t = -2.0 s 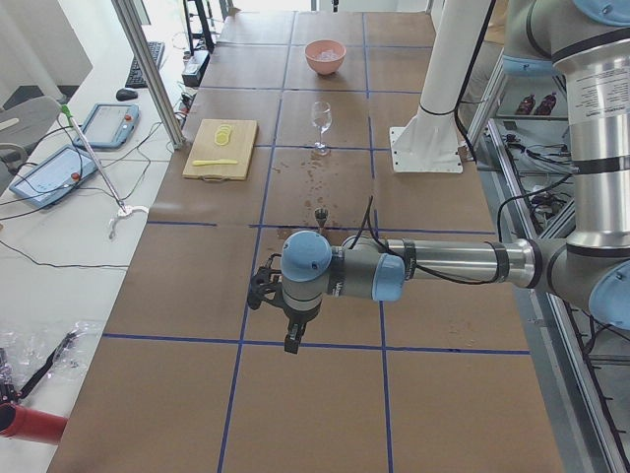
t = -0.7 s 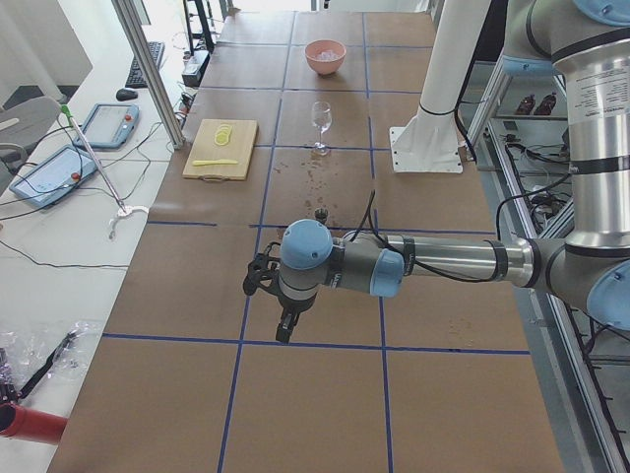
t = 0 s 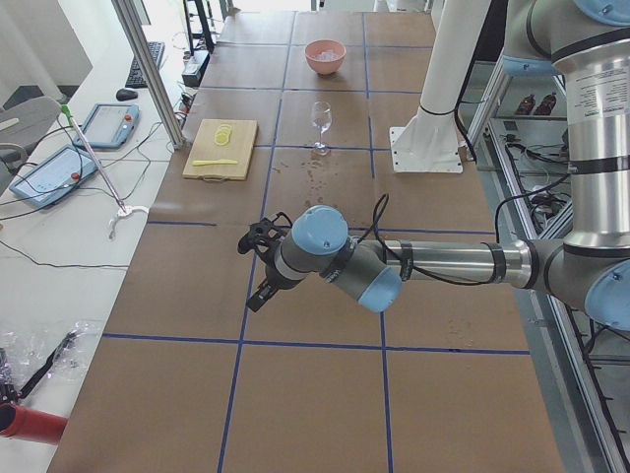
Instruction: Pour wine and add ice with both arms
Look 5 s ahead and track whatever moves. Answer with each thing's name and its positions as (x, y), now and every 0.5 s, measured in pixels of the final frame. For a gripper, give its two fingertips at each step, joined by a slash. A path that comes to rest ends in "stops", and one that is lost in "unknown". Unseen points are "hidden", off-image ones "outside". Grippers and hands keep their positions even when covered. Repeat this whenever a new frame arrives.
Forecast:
robot's left gripper: (255, 305)/(279, 278) (249, 283)/(276, 260) (254, 245)/(277, 222) (265, 216)/(283, 194) (281, 210)/(294, 189) (300, 214)/(310, 194) (314, 224)/(321, 205) (317, 232)/(323, 212) (317, 237)/(323, 217) (315, 234)/(319, 219) (314, 230)/(317, 222)

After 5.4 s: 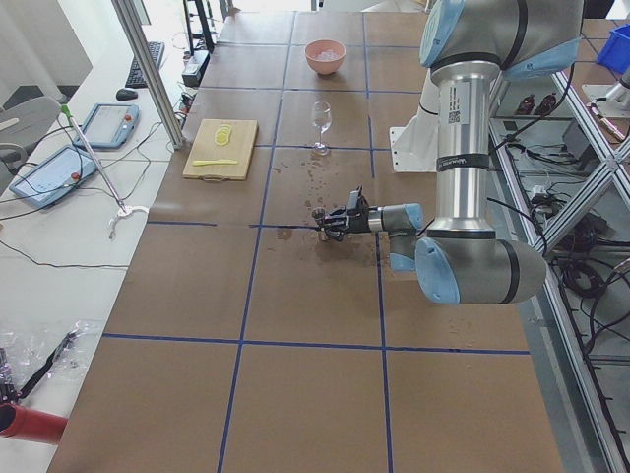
steel jigger: (320, 224) (320, 211) (320, 198) (319, 181) (316, 156) (314, 133) (316, 125) (316, 121) (316, 117) stops
robot's left gripper: (314, 228)/(316, 223) (314, 225)/(316, 220) (315, 210)/(317, 205) (313, 183)/(316, 179) (311, 163)/(313, 160) (306, 134)/(309, 132) (307, 125)/(310, 124) (308, 119)/(311, 119) (308, 121)/(311, 121) (309, 117)/(311, 118) (309, 115)/(311, 118)

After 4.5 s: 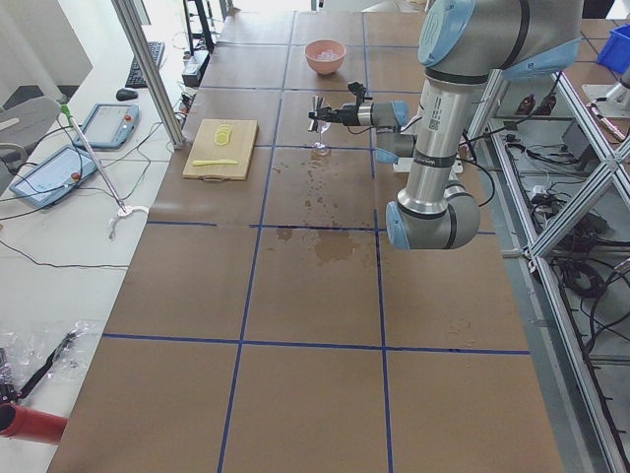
steel jigger: (316, 114) (316, 113) (315, 112) (315, 111) (314, 109) (314, 108) (314, 107) (314, 104) (315, 98) (316, 106) (318, 134)
robot's left gripper: (309, 117)/(311, 118) (309, 115)/(311, 118) (307, 114)/(309, 117) (307, 111)/(308, 114) (306, 111)/(307, 115) (306, 111)/(307, 115) (306, 108)/(307, 113) (307, 105)/(308, 109) (308, 98)/(310, 101) (308, 106)/(310, 109) (310, 133)/(312, 135)

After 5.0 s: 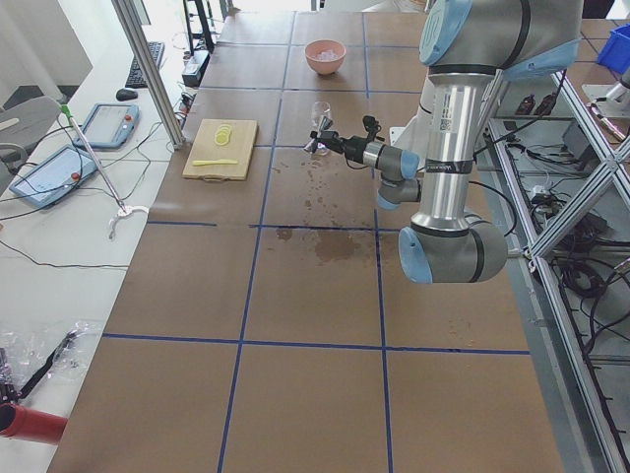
steel jigger: (318, 135) (321, 158) (324, 181) (327, 203) (327, 209) (327, 215) (327, 219) stops
robot's left gripper: (310, 134)/(312, 137) (314, 168)/(316, 170) (316, 189)/(318, 190) (318, 203)/(321, 202) (319, 217)/(322, 214) (319, 225)/(322, 221) stops

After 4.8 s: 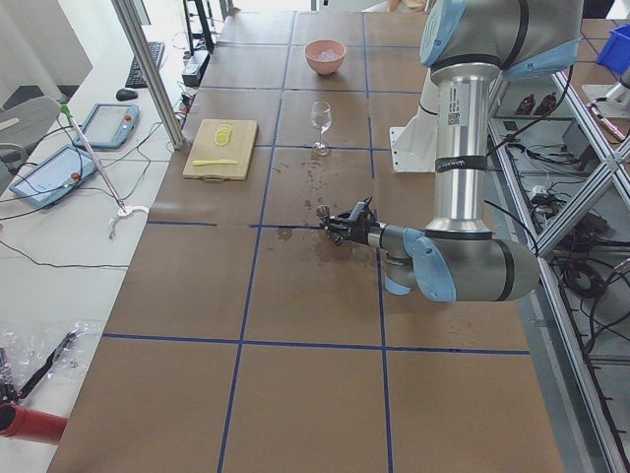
robot's left gripper: (320, 224)/(323, 220) (320, 225)/(323, 221) (320, 225)/(323, 221) (320, 226)/(323, 221) (321, 226)/(323, 222) (321, 227)/(324, 222) (319, 231)/(327, 219) (319, 234)/(331, 215) (318, 228)/(329, 208) (317, 215)/(329, 195) (315, 209)/(329, 189)

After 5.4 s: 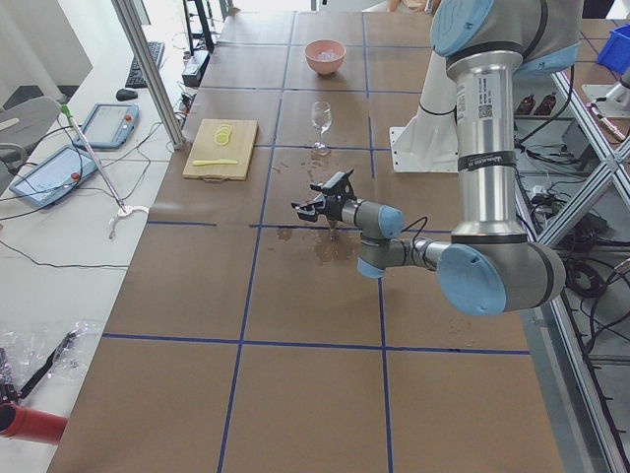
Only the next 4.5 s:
robot's left gripper: (291, 204)/(309, 187) (241, 208)/(263, 195) (216, 242)/(239, 223) (231, 301)/(246, 271) (269, 355)/(277, 320) (299, 359)/(304, 323) (291, 346)/(296, 310) (285, 342)/(292, 306) stops
robot's right gripper: (324, 7)/outside (324, 7)/outside (325, 8)/outside (325, 8)/outside (326, 8)/outside (325, 7)/outside (324, 6)/outside (322, 17)/(321, 10) (320, 43)/(321, 35) (323, 56)/(324, 48)

